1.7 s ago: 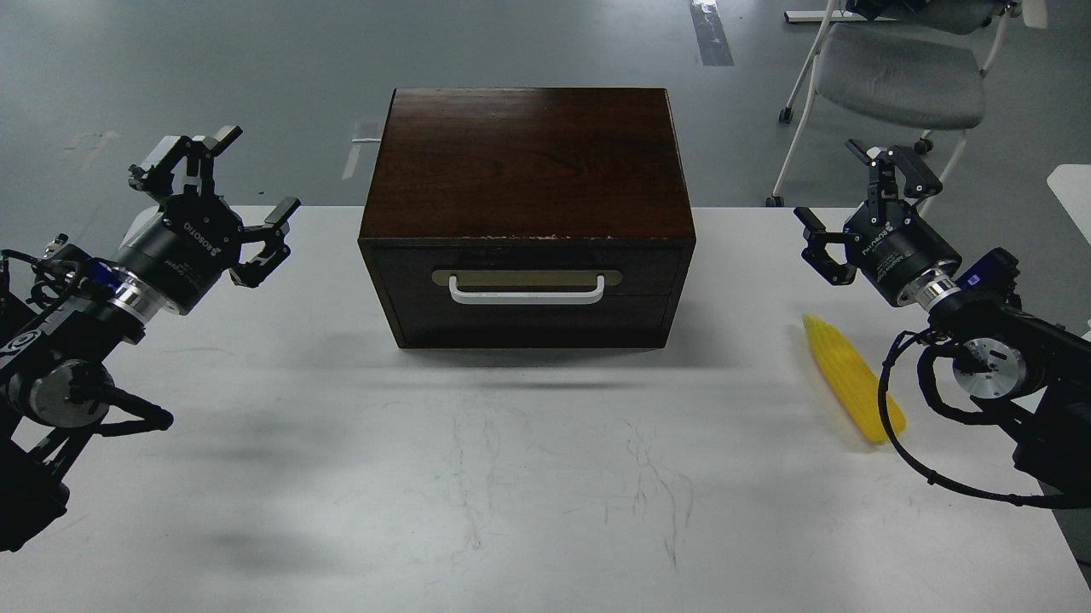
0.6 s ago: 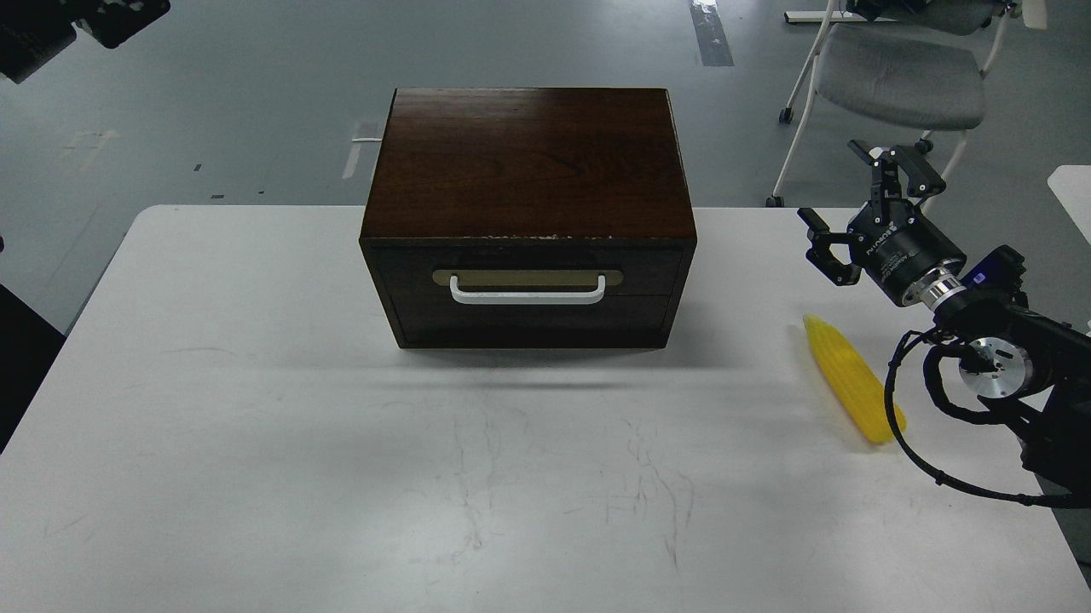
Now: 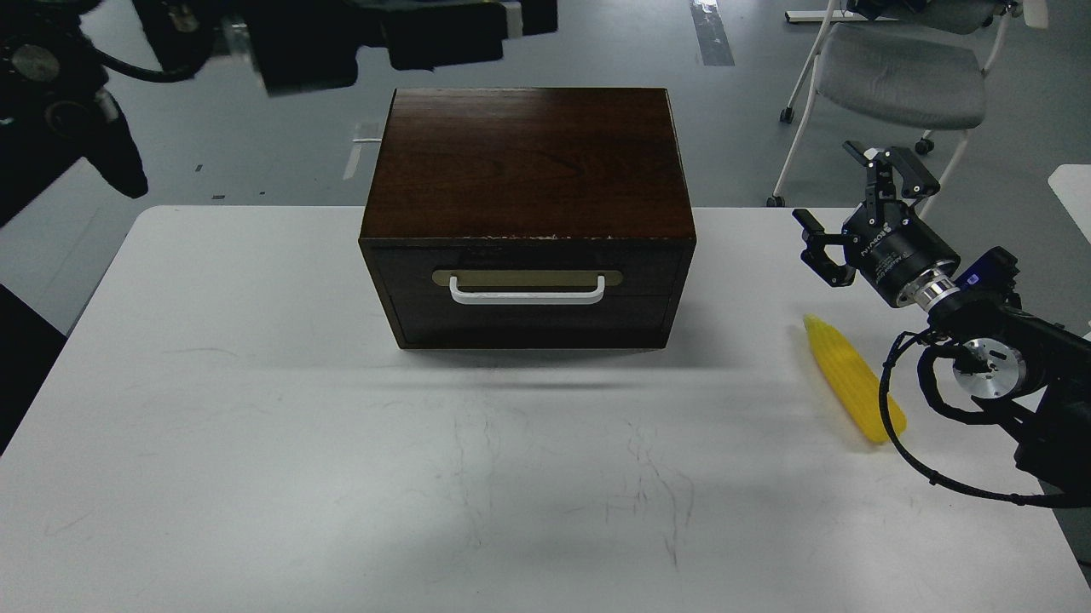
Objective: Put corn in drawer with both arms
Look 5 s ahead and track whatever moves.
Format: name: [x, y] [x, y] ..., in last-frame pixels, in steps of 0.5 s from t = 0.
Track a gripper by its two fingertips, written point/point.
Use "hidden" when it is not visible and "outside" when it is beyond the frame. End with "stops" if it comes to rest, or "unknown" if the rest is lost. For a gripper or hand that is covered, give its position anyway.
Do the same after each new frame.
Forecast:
dark wooden drawer with white handle: [527, 278] [527, 278] [527, 278] [527, 278] [527, 278] [527, 278] [527, 278] [527, 278] [527, 285] [527, 296] [527, 312]
robot's left gripper: [590, 47]/[535, 10] [598, 297]/[575, 220] [561, 353]/[556, 275] [543, 338]/[537, 263] [537, 346]/[531, 272] [531, 353]/[526, 280] [528, 357]/[523, 285] [521, 366]/[518, 293] [524, 387]/[526, 313] [543, 433]/[553, 355] [546, 461]/[560, 380]
robot's right gripper: [850, 148]/[801, 209] [837, 150]/[788, 211] [837, 154]/[789, 215] [824, 160]/[778, 220] [825, 160]/[779, 221] [827, 162]/[781, 222] [827, 162]/[781, 222] [828, 165]/[782, 225] [828, 168]/[783, 227] [823, 172]/[779, 231] [823, 177]/[779, 236]

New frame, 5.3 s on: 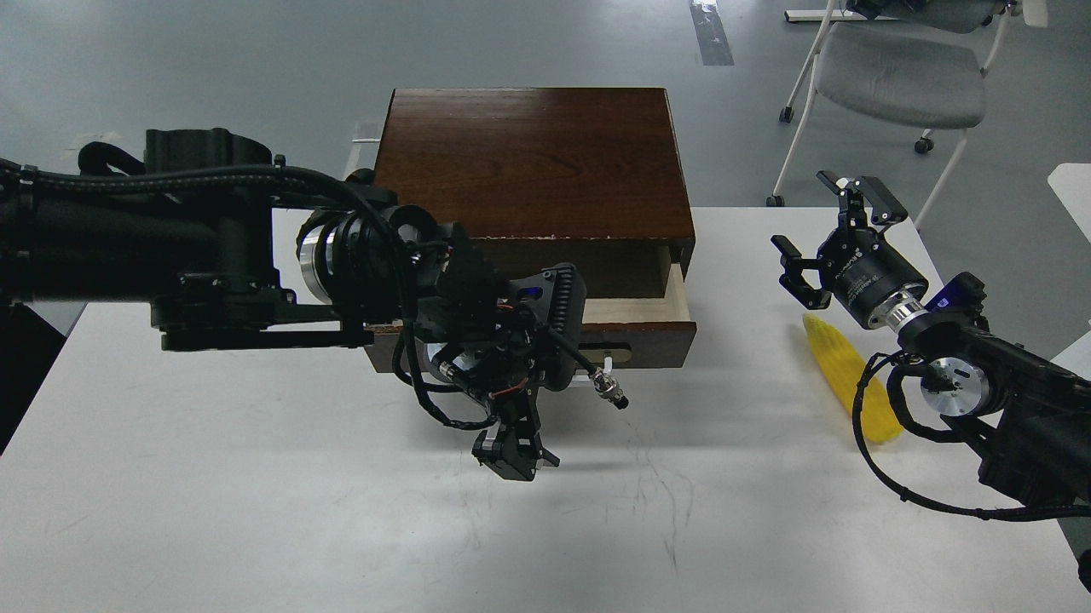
yellow corn cob: [854, 378] [854, 378] [854, 378] [854, 378] [854, 378] [854, 378] [854, 378] [854, 378] [854, 378] [854, 378] [857, 356]
robot's left gripper: [550, 461]/[565, 379] [549, 449]/[563, 366] [557, 415]/[568, 329] [701, 193]/[661, 103] outside [210, 2]/[259, 88] [224, 39]/[276, 119] [226, 38]/[278, 119] [224, 31]/[277, 112] [220, 25]/[275, 106] [219, 21]/[274, 103]
robot's right gripper: [823, 178]/[779, 236] [823, 177]/[779, 236] [823, 181]/[779, 239] [828, 182]/[786, 241] [894, 173]/[850, 235] [949, 177]/[927, 243] [875, 255]/[920, 276] [822, 348]/[875, 344] [830, 369]/[884, 358] [850, 390]/[870, 385] [856, 376]/[856, 376]

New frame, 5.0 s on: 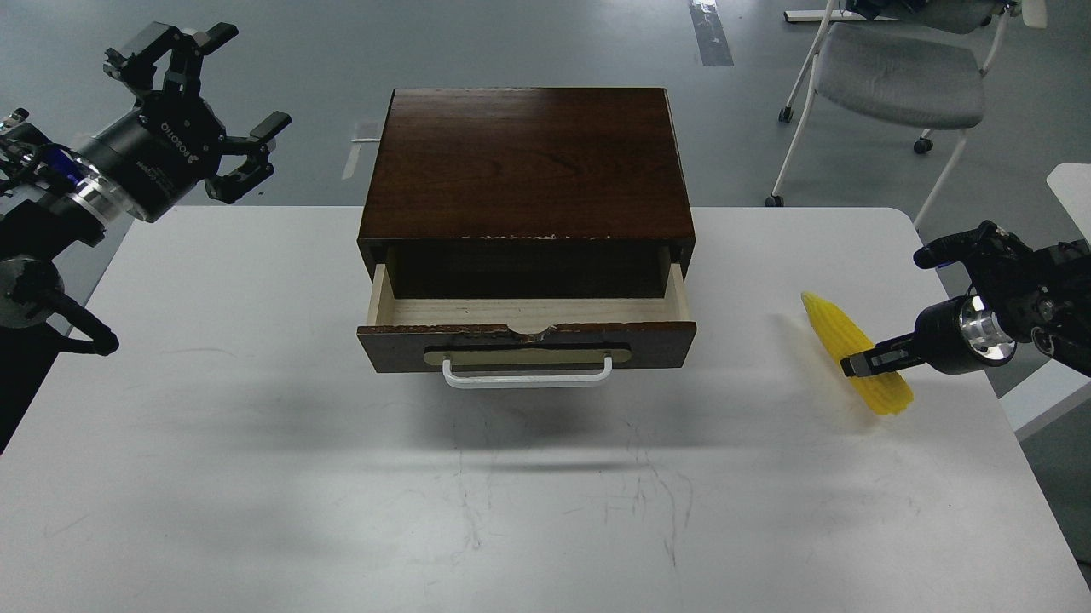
yellow corn cob: [857, 354] [738, 104] [498, 183] [476, 256] [512, 271] [517, 281] [524, 288] [534, 296] stops
robot's left gripper: [219, 20]/[274, 102] [218, 16]/[274, 99] [206, 11]/[263, 94] [179, 0]/[239, 85] outside/[236, 83] outside/[237, 83] outside/[238, 84] outside/[236, 83] outside/[232, 81] outside/[237, 85] [200, 25]/[257, 106]
robot's right gripper: [854, 365]/[854, 365] [727, 106]/[727, 106] [492, 204]/[492, 204] [502, 265]/[502, 265] [536, 285]/[536, 275] [541, 310]/[542, 272] [545, 317]/[545, 270] [544, 318]/[544, 269] [518, 318]/[521, 252] [485, 153]/[541, 116] [759, 25]/[752, 96]

